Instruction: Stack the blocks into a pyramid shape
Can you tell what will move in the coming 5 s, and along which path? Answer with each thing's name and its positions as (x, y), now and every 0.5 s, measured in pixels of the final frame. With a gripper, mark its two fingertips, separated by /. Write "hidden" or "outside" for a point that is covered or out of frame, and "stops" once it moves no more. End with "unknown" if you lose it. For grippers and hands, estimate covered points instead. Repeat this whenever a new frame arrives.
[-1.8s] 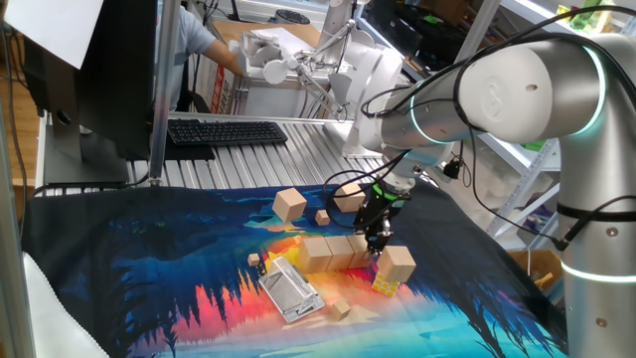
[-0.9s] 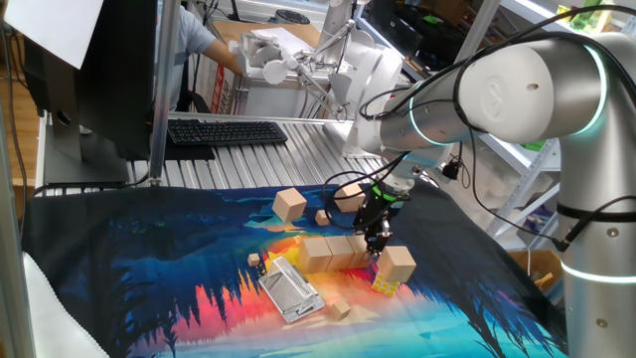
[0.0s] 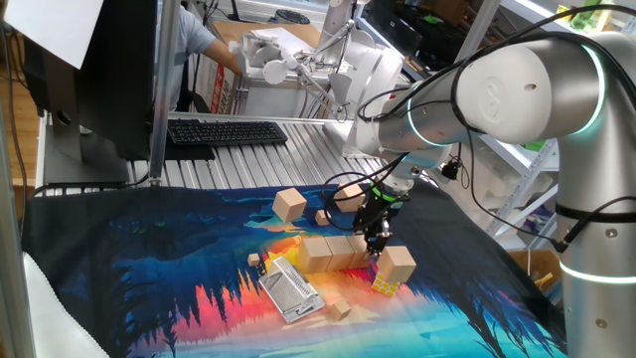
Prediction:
gripper: (356, 244)/(365, 258) (355, 243)/(364, 258) (355, 243)/(364, 258) (354, 241)/(365, 259) (353, 235)/(369, 259) (353, 237)/(367, 258) (353, 235)/(366, 255) (353, 232)/(367, 252) (357, 220)/(374, 239) (362, 214)/(381, 232) (368, 214)/(391, 232)

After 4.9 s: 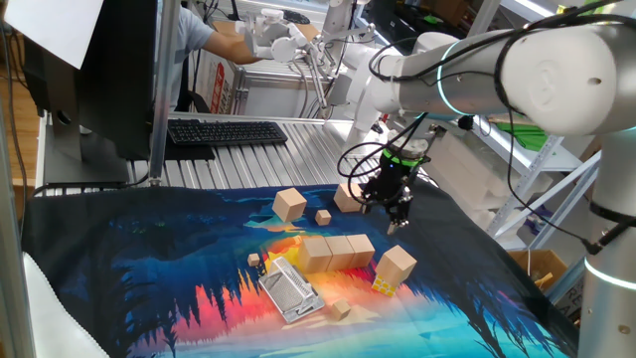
gripper: (367, 214)/(388, 232) (367, 211)/(396, 232) (367, 212)/(398, 232) (366, 212)/(399, 232) (366, 211)/(398, 232) (365, 212)/(398, 233) (366, 212)/(399, 233) (372, 214)/(404, 235) (381, 230)/(415, 252) (383, 236)/(416, 258) (385, 244)/(418, 267)

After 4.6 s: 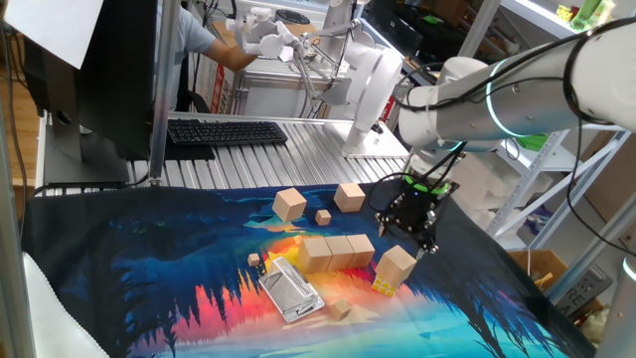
large wooden cube: (396, 266) (396, 266) (396, 266) (396, 264) (394, 257) (393, 251) (382, 246) (374, 237) stops
gripper: (383, 237)/(416, 258) (385, 245)/(418, 268) (386, 249)/(418, 273) (389, 256)/(415, 276) (392, 257)/(411, 272) (390, 244)/(406, 259) (382, 241)/(397, 256) (373, 230)/(388, 245) stops

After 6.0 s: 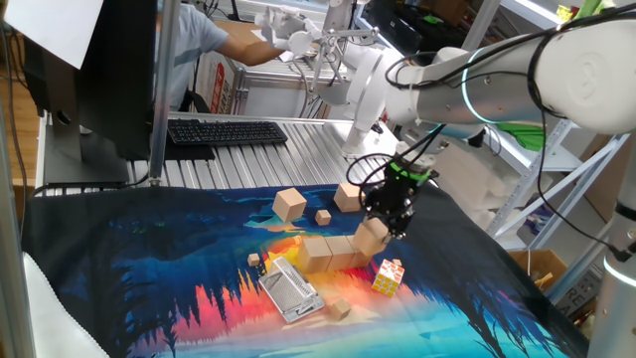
large wooden cube: (372, 237) (364, 236) (356, 236) stops
gripper: (367, 228)/(383, 242) (359, 227)/(373, 242) (354, 227)/(367, 242) (353, 226)/(366, 241) (354, 227)/(366, 242) (353, 227)/(365, 242) (353, 227)/(365, 242) (353, 227)/(365, 242) (353, 227)/(365, 242) (351, 219)/(369, 242) (355, 209)/(380, 233)

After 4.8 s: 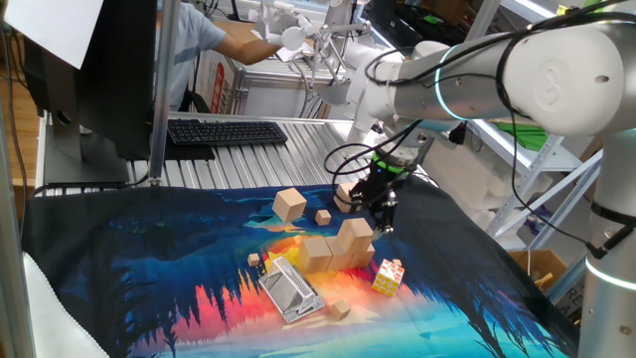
gripper: (353, 211)/(377, 236) (362, 203)/(382, 220) (355, 204)/(371, 218) (340, 202)/(355, 215) (331, 202)/(344, 216) (327, 201)/(339, 215) (330, 201)/(345, 215) stops

